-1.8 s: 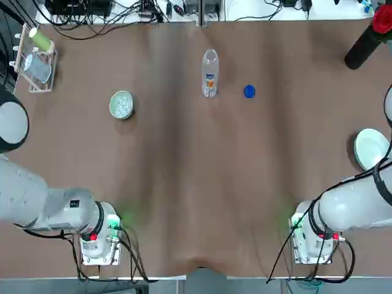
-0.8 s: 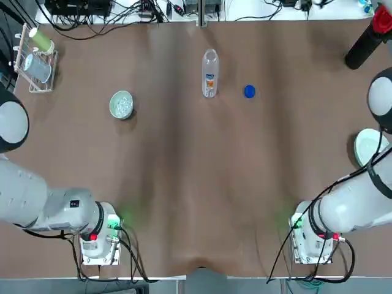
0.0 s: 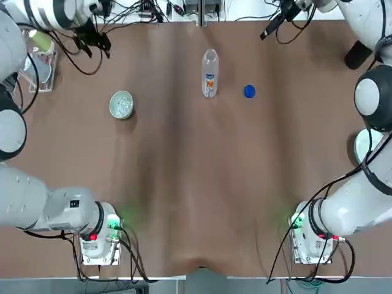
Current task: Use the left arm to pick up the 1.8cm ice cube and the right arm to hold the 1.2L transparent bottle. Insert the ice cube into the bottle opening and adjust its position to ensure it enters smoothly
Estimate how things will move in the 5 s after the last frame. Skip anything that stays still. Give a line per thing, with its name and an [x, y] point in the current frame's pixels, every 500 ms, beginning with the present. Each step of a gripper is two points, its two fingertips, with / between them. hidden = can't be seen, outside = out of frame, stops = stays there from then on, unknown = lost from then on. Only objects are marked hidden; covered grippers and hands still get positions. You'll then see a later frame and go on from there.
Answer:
small clear ice cube: [122, 108] [122, 108] [122, 108] [122, 108] [122, 108] [122, 108] [122, 105] [120, 100] [117, 92] [123, 76] [140, 56]
left gripper: [90, 57]/[108, 58] [102, 83]/[119, 84] [108, 94]/[124, 95] [113, 103]/[127, 104] [115, 106]/[127, 106] [118, 108]/[126, 108] [118, 105]/[125, 105] [116, 99]/[123, 99] [114, 92]/[121, 92] [120, 76]/[127, 76] [136, 57]/[144, 56]
right gripper: [262, 39]/[265, 33] [243, 55]/[245, 43] [232, 66]/[233, 52] [222, 77]/[223, 60] [219, 80]/[220, 63] [216, 84]/[217, 67] [214, 85]/[215, 68] stops

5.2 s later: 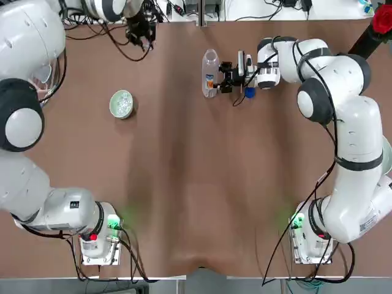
small clear ice cube: [148, 49] [181, 45] [205, 51] [208, 51] [210, 51] [210, 51] [210, 66] [210, 84] [211, 92] stops
left gripper: [145, 50]/[152, 48] [178, 47]/[185, 43] [201, 53]/[208, 50] [205, 53]/[212, 50] [206, 53]/[214, 50] [206, 53]/[214, 50] [205, 53]/[216, 49] [202, 53]/[217, 48] [186, 46]/[204, 40] [160, 33]/[179, 28] [127, 26]/[148, 23]
right gripper: [213, 86]/[214, 69] [213, 85]/[214, 69] [213, 84]/[214, 68] [213, 84]/[214, 68] [213, 84]/[214, 68] [213, 84]/[214, 68] [213, 84]/[214, 68] [213, 84]/[214, 67] [216, 82]/[218, 66] [223, 80]/[225, 62] [235, 75]/[235, 59]

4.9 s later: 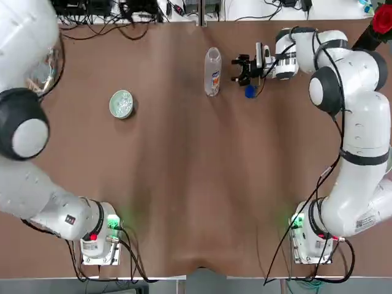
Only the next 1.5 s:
left gripper: [134, 26]/[155, 23] [99, 26]/[121, 26] [81, 23]/[104, 22] [73, 20]/[95, 19]
right gripper: [232, 79]/[232, 62] [248, 60]/[247, 46] [271, 47]/[272, 34] [300, 29]/[303, 22]

